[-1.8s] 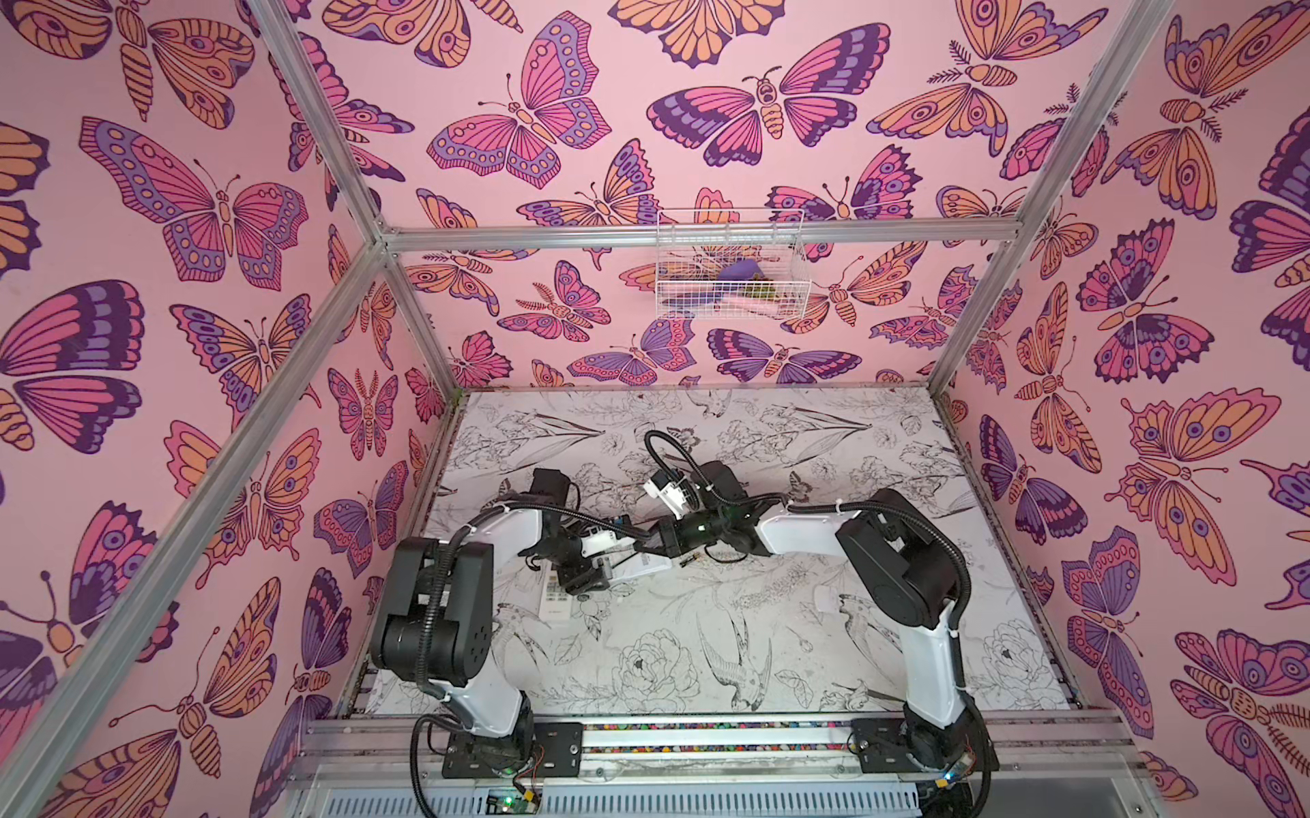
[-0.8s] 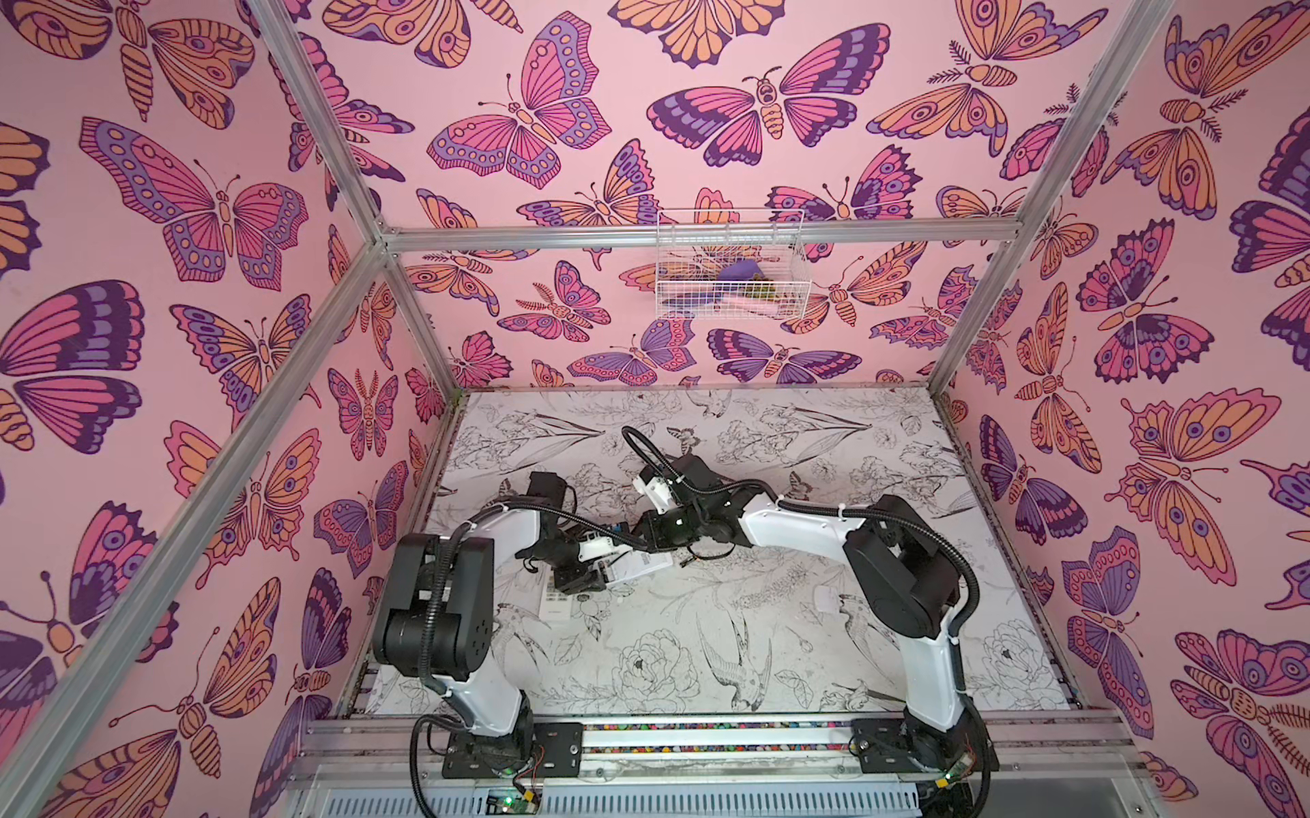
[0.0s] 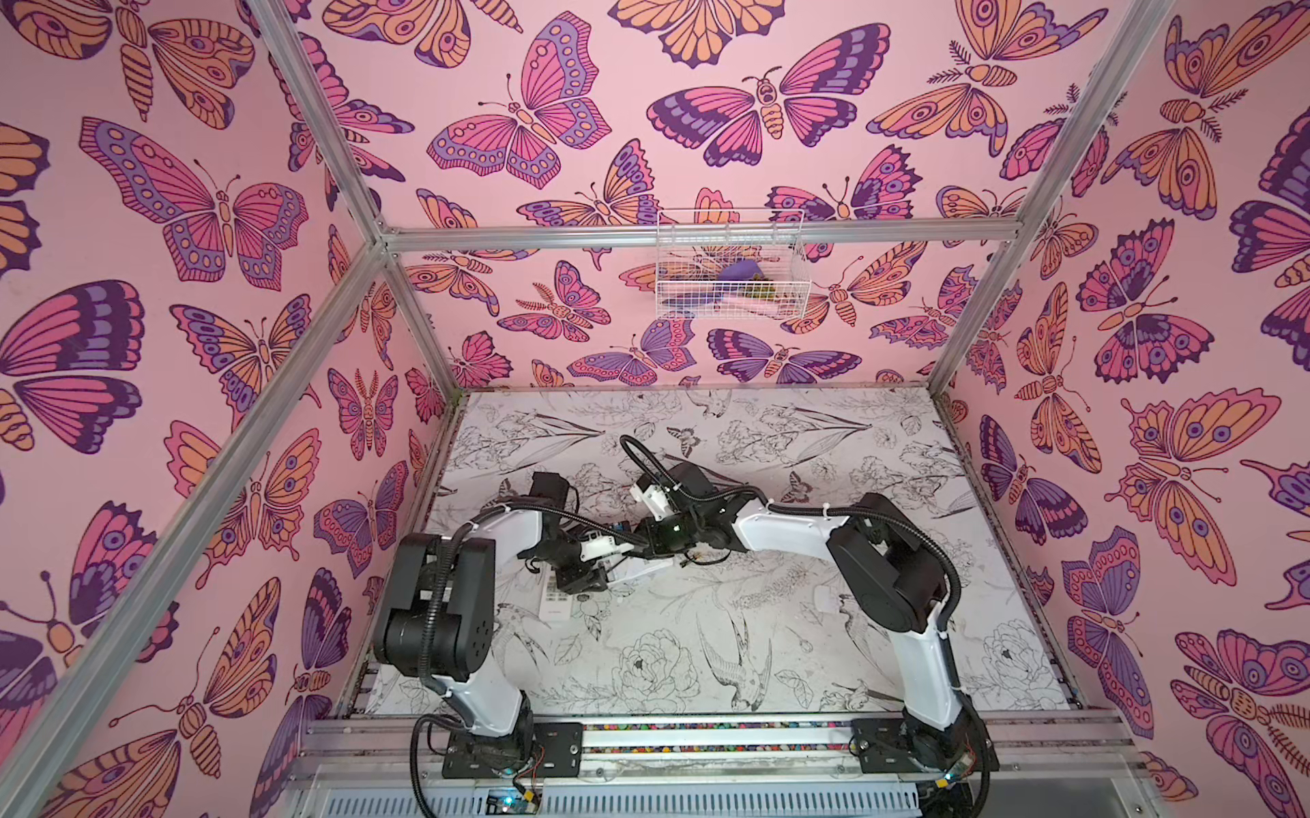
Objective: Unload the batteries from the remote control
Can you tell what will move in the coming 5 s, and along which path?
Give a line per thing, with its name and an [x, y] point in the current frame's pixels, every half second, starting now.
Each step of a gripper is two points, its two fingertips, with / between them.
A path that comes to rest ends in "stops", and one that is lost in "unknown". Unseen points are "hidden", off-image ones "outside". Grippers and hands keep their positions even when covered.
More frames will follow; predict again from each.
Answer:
small clear-handled screwdriver: [620, 552] [622, 552] [624, 550] [624, 550] [625, 549] [626, 547] [657, 530] [720, 524] [762, 526] [778, 534] [792, 536]
left gripper: [606, 587]/[600, 564] [606, 587]/[600, 564] [602, 577]/[594, 560] [606, 575]/[599, 564] [608, 571]/[602, 563] [606, 560]/[602, 554] [622, 542]/[618, 536] [657, 538]/[653, 532] [690, 562]/[688, 556] [692, 587]/[690, 581] [688, 589]/[686, 583]
right gripper: [628, 544]/[632, 550] [632, 544]/[637, 550] [635, 542]/[639, 548] [635, 542]/[639, 548] [635, 541]/[639, 547] [636, 538]/[640, 545] [669, 521]/[671, 528] [733, 517]/[735, 524] [776, 521]/[778, 528] [792, 532]/[794, 538] [804, 534]/[806, 540]

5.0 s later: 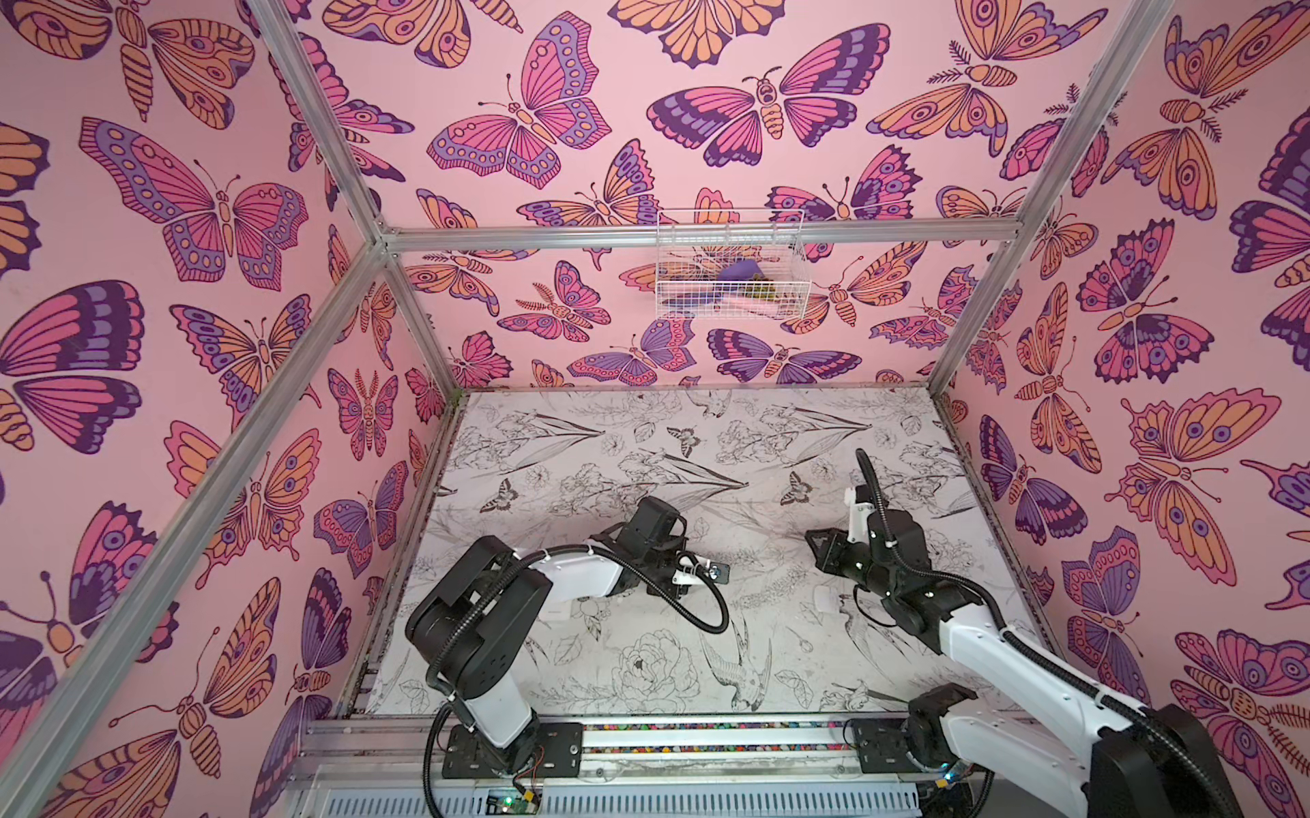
left gripper: [688, 589]/[686, 583] [686, 590]/[684, 577] [681, 582]/[676, 566] [659, 572]/[650, 555] [639, 569]/[627, 552] [628, 564]/[616, 550] [620, 558]/[606, 544] [612, 562]/[596, 547] [604, 566]/[585, 550] [596, 571]/[574, 555] [588, 581]/[561, 570]
right gripper: [804, 534]/[806, 540] [813, 535]/[815, 540] [812, 528]/[814, 534] [809, 524]/[811, 530] [810, 522]/[814, 530] [815, 521]/[823, 534] [823, 524]/[821, 540] [818, 517]/[818, 539] stops

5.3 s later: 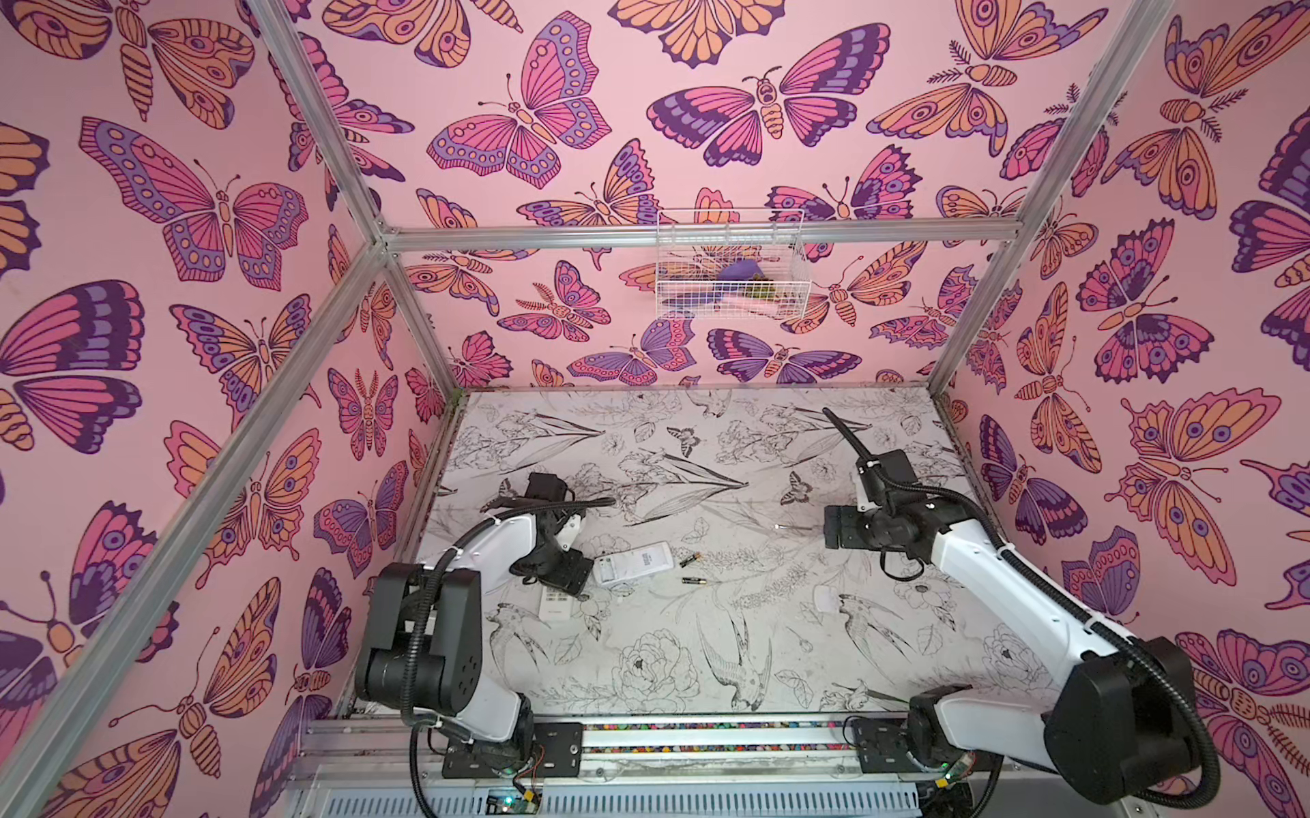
white remote control with display: [557, 585] [555, 580] [551, 566] [567, 456] [604, 464] [618, 462] [626, 454] [635, 453] [657, 457] [678, 456] [672, 466]
left gripper: [583, 587]/[553, 579] [574, 579]/[546, 573] [567, 564]/[540, 558] [583, 450]/[559, 448] [616, 452]/[594, 454] [625, 446]/[605, 452] [629, 437]/[610, 444] [633, 435]/[613, 446] [638, 432]/[617, 454] [647, 431]/[623, 456] [660, 436]/[636, 464]
right gripper: [825, 509]/[827, 544] [818, 514]/[823, 549] [802, 515]/[815, 546] [772, 495]/[786, 530] [673, 507]/[696, 546] [633, 503]/[655, 543] [626, 484]/[647, 516] [630, 474]/[652, 483] [656, 479]/[677, 464] [682, 481]/[700, 458] [689, 490]/[691, 461]

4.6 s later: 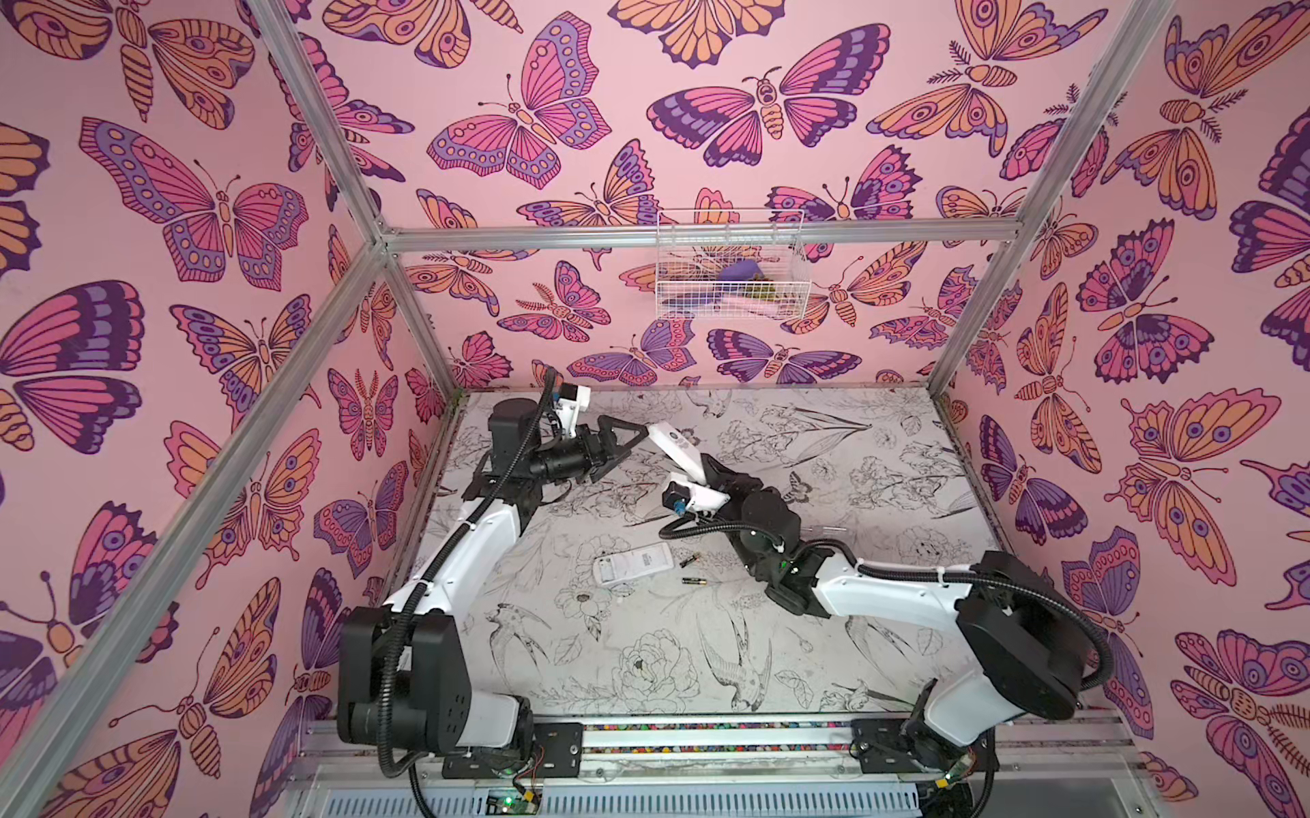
white remote control with display: [682, 456] [669, 468] [665, 470] [646, 463] [626, 456] [622, 459] [618, 462] [615, 465] stops
white battery cover: [698, 474] [690, 483] [686, 485] [668, 478] [651, 470] [647, 472] [642, 473] [640, 476] [644, 482] stops
left gripper: [649, 431]/[624, 456] [663, 438]/[639, 466] [655, 444]/[637, 462] [636, 438]/[618, 456] [616, 431]/[600, 450] [611, 436]/[595, 454] [606, 440]/[591, 459] [603, 445]/[588, 463] stops
right gripper: [688, 481]/[704, 458] [690, 493]/[688, 462] [684, 495]/[682, 464] [700, 494]/[700, 464] [716, 493]/[718, 464] [700, 486]/[709, 476] [684, 478]/[699, 488] [664, 467]/[682, 493] [647, 467]/[660, 492] [640, 473]/[655, 494] [640, 476]/[655, 495]

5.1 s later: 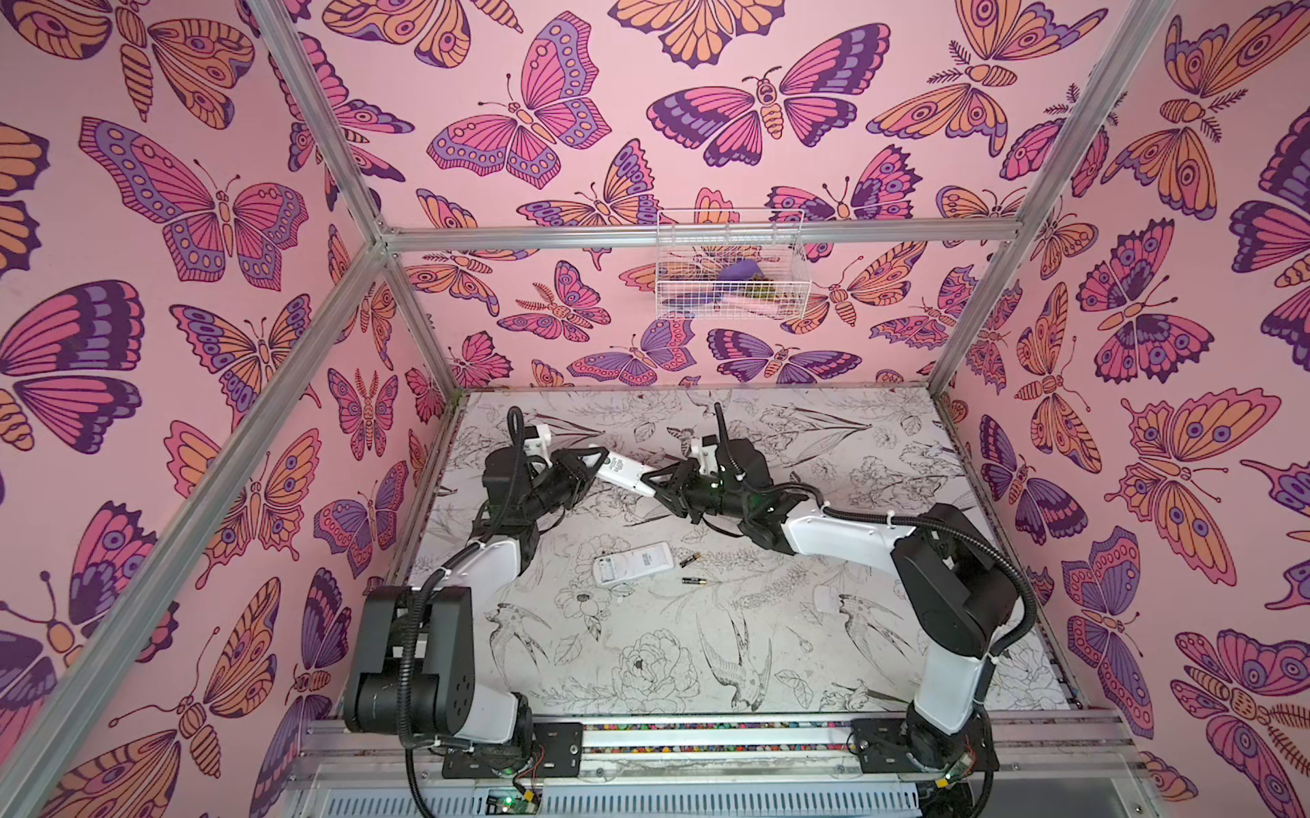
white remote control with display: [622, 472] [624, 476] [624, 476] [632, 478] [639, 479] [647, 481] [673, 483] [681, 494] [681, 506] [680, 516] [680, 519]
white battery cover: [647, 485] [649, 489] [653, 489] [690, 489] [728, 489] [766, 489] [815, 535] [822, 555] stops
left gripper: [610, 450]/[596, 470] [612, 454]/[598, 474] [612, 454]/[598, 474] [622, 457]/[607, 476] [631, 459]/[615, 479] [641, 462]/[624, 481] [668, 466]/[652, 485] [678, 478]/[662, 497] [677, 489]/[660, 509] [673, 499]/[657, 521] [671, 505]/[655, 528]
right gripper: [641, 476]/[655, 495] [649, 481]/[659, 497] [651, 481]/[661, 495] [685, 481]/[697, 496] [719, 481]/[732, 498] [753, 481]/[768, 499] [803, 527]/[816, 542] [811, 551]/[825, 562] [813, 557]/[828, 566] [816, 552]/[830, 564] [819, 517]/[825, 544]

